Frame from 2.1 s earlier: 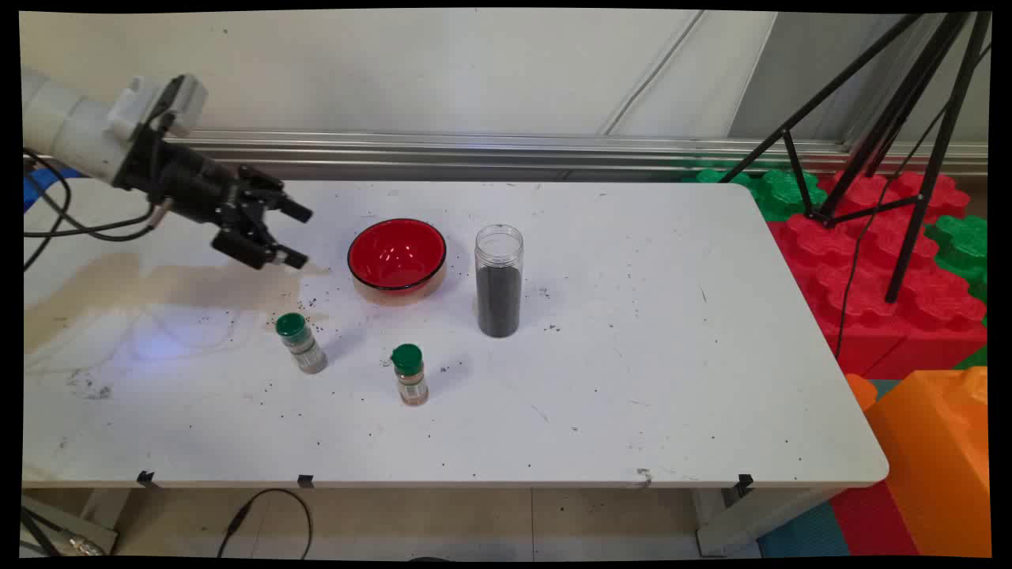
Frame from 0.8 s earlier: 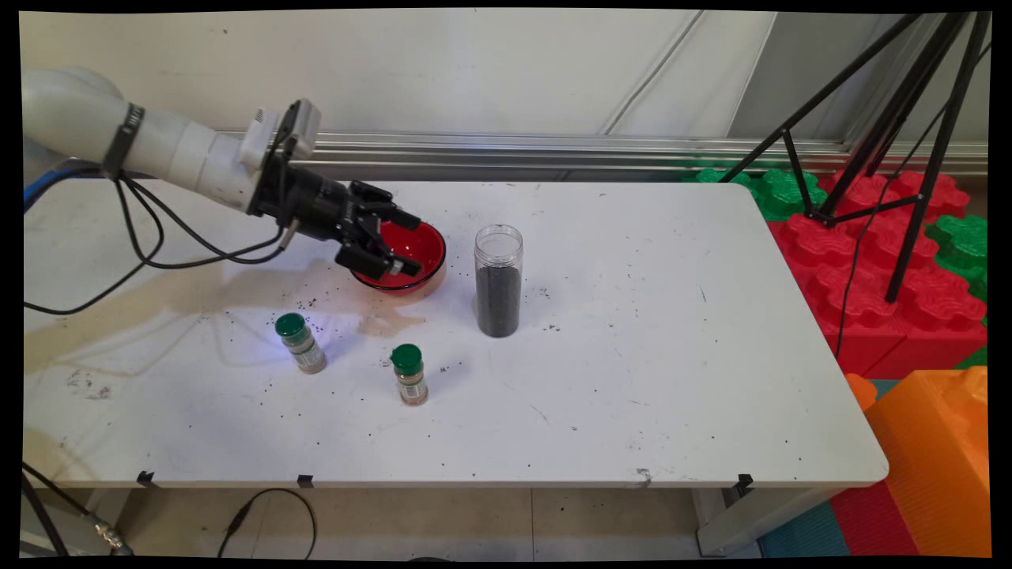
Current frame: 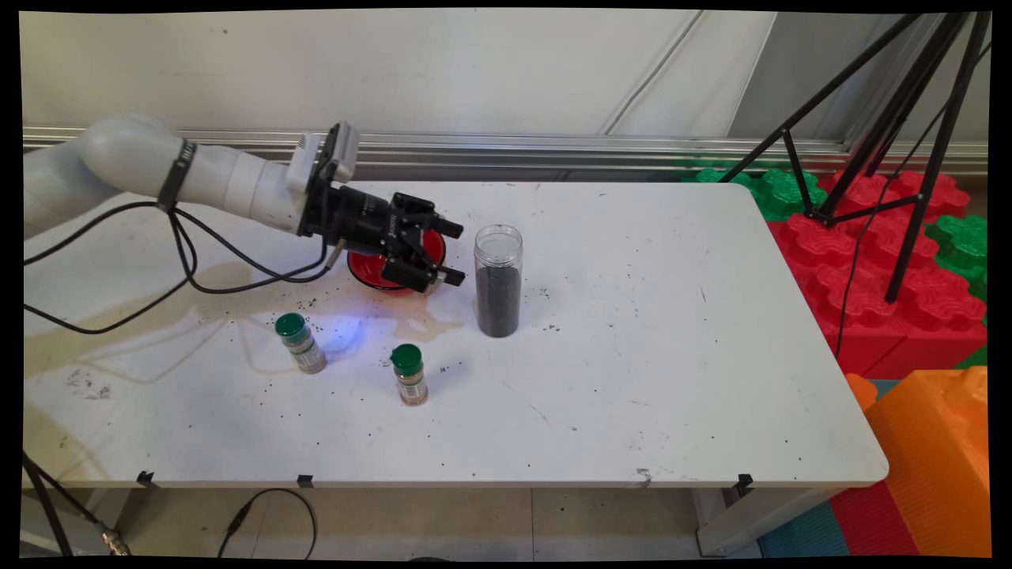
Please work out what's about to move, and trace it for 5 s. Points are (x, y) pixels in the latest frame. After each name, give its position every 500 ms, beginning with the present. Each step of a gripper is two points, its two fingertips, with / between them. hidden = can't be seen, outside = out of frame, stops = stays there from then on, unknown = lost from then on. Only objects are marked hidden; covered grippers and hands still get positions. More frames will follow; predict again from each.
clear jar of black seeds: (498, 281) (498, 281) (498, 281) (500, 280) (501, 270) (499, 255) (498, 239) (491, 205) (471, 159) (447, 124) (418, 109)
black two-finger gripper: (463, 280)/(462, 232) (486, 284)/(484, 235) (503, 290)/(501, 242) (516, 290)/(513, 250) (521, 279)/(518, 246) (520, 262)/(517, 231) (519, 246)/(516, 215) (510, 207)/(507, 178) (491, 160)/(488, 135) (468, 122)/(463, 100) (438, 110)/(433, 87)

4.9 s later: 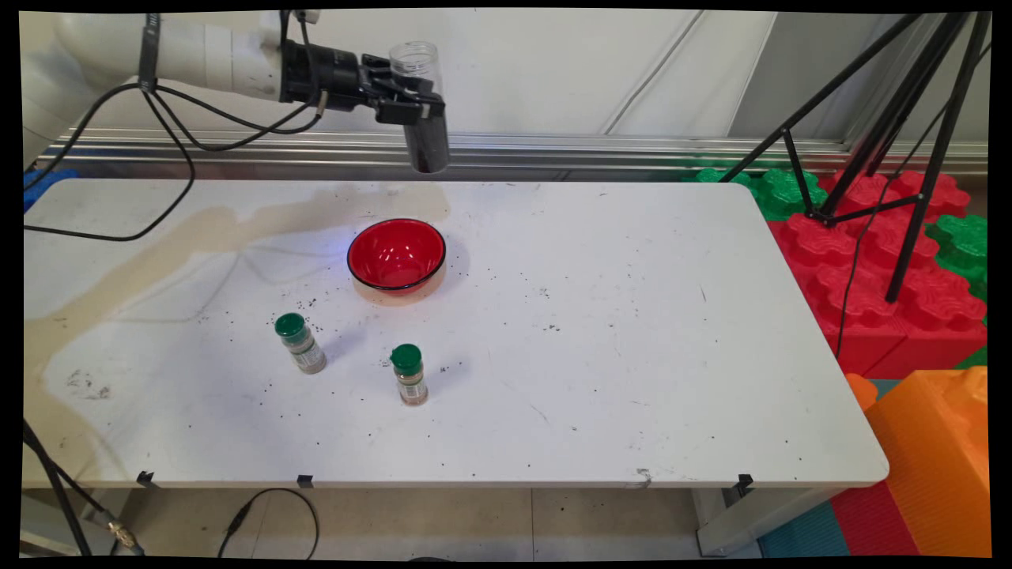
clear jar of black seeds: (421, 109) (398, 111) (386, 124) (375, 138) (372, 145) (372, 151) (372, 155) (372, 159) (372, 164) stops
black two-finger gripper: (441, 109)/(436, 87) (417, 115)/(414, 88) (403, 133)/(401, 102) (391, 151)/(391, 116) (387, 163)/(389, 123) (387, 172)/(390, 128) (388, 177)/(391, 132) (388, 183)/(392, 136) (387, 188)/(394, 141) (389, 190)/(397, 145) (391, 190)/(400, 149)

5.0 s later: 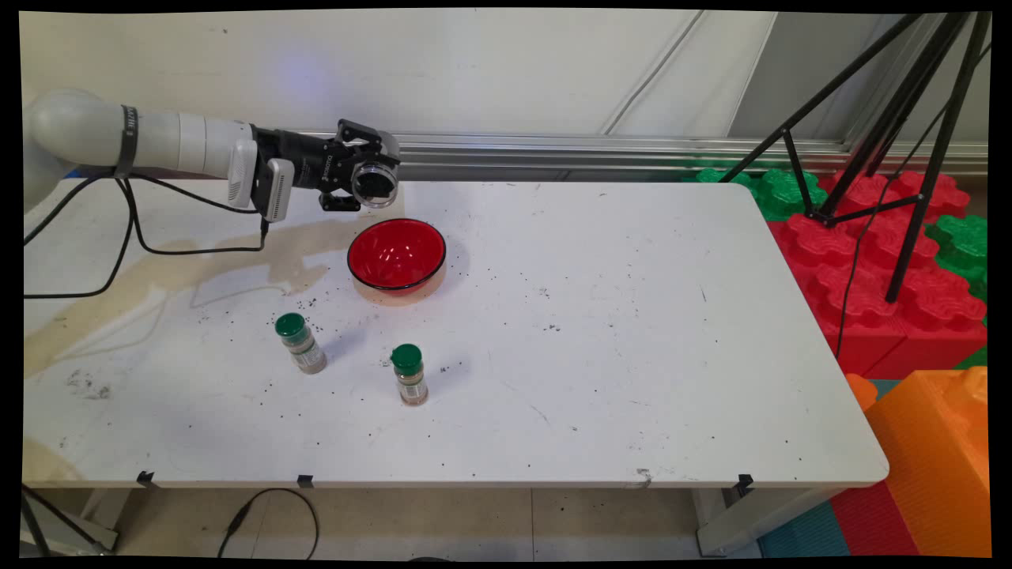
clear jar of black seeds: (378, 168) (383, 167) (386, 166) (390, 163) (391, 159) (392, 157) (392, 155) stops
black two-finger gripper: (391, 190)/(400, 149) (394, 186)/(405, 149) (397, 183)/(408, 149) (400, 178)/(411, 149) (402, 173)/(413, 147) (402, 169)/(413, 147) (403, 166)/(413, 145) stops

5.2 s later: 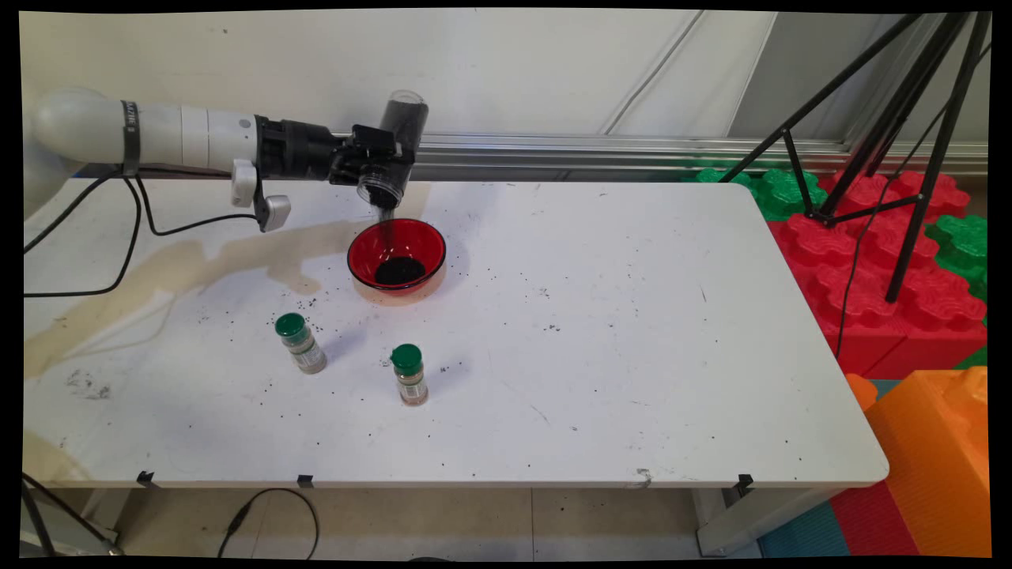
black two-finger gripper: (403, 158)/(413, 142) (403, 158)/(414, 142) (405, 157)/(414, 142) (405, 156)/(414, 142) (405, 159)/(414, 142) (405, 165)/(414, 141) (406, 170)/(414, 138) (406, 174)/(414, 135) (406, 174)/(411, 131) (405, 171)/(408, 127) (406, 164)/(407, 122)

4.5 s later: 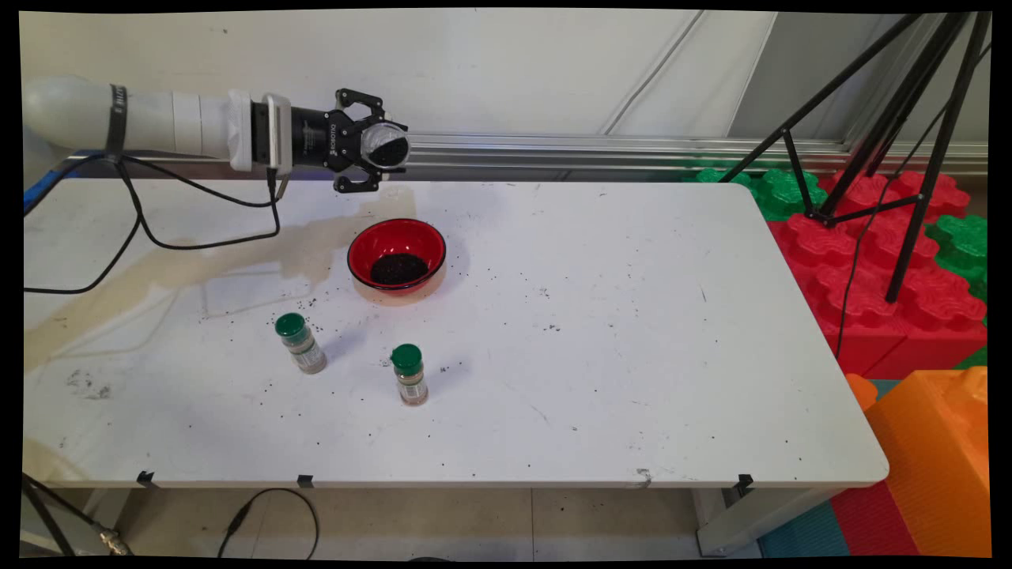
clear jar of black seeds: (386, 149) (387, 144) (387, 141) (390, 139) (398, 138) (413, 140) (434, 146) (461, 164) (486, 186) (498, 207) (503, 221)
black two-finger gripper: (405, 171)/(408, 126) (406, 163)/(407, 122) (406, 154)/(405, 118) (410, 146)/(407, 115) (418, 140)/(413, 113) (434, 140)/(428, 115) (454, 148)/(448, 121) (482, 166)/(476, 139) (506, 189)/(502, 161) (518, 211)/(515, 182) (522, 226)/(519, 198)

